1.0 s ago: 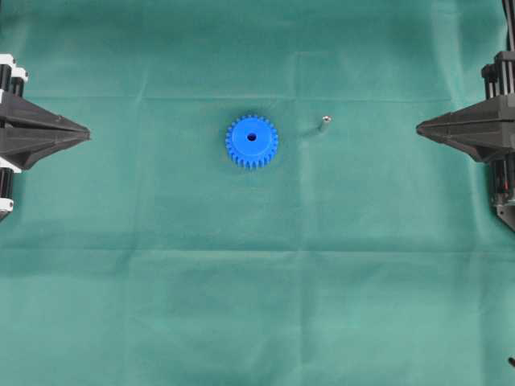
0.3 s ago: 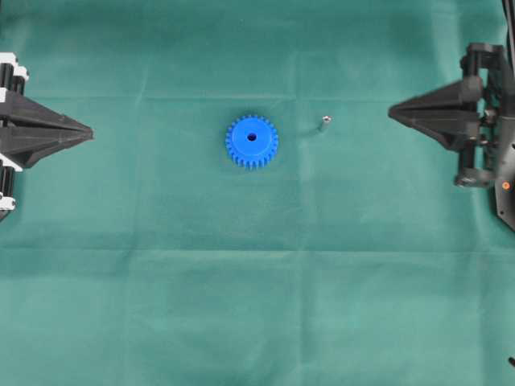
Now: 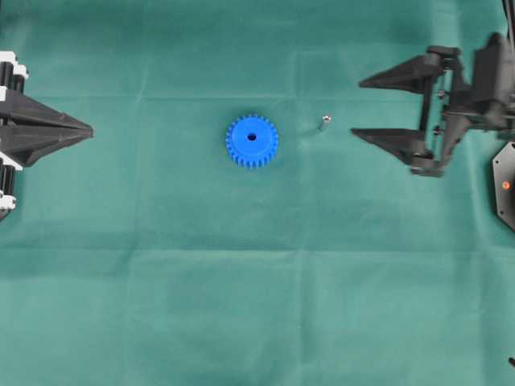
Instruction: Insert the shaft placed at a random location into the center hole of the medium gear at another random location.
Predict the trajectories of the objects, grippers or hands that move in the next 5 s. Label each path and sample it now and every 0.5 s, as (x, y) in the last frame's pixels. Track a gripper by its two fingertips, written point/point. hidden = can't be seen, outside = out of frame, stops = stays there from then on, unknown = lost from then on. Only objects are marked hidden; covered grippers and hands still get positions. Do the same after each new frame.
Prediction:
small metal shaft: (325, 124) (325, 124) (325, 124) (324, 124) (325, 123) (333, 111) (326, 109) (295, 115) (259, 122) (252, 125) (252, 128)
right gripper: (359, 84)/(351, 131) (337, 91)/(327, 129) (328, 99)/(318, 134) (325, 109)/(319, 129) (323, 114)/(321, 124) (332, 101)/(329, 111) (325, 100)/(322, 109) (292, 106)/(290, 115) (255, 113)/(253, 123) (248, 117)/(246, 126) (248, 120)/(245, 130)

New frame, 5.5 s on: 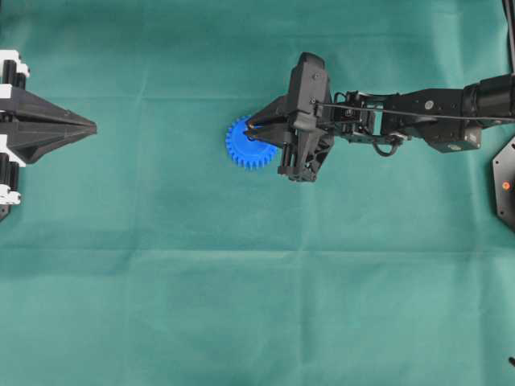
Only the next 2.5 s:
right gripper: (247, 123)/(245, 133) (248, 124)/(245, 134) (248, 126)/(246, 135) (249, 127)/(246, 137) (250, 127)/(247, 139) (250, 115)/(243, 153)

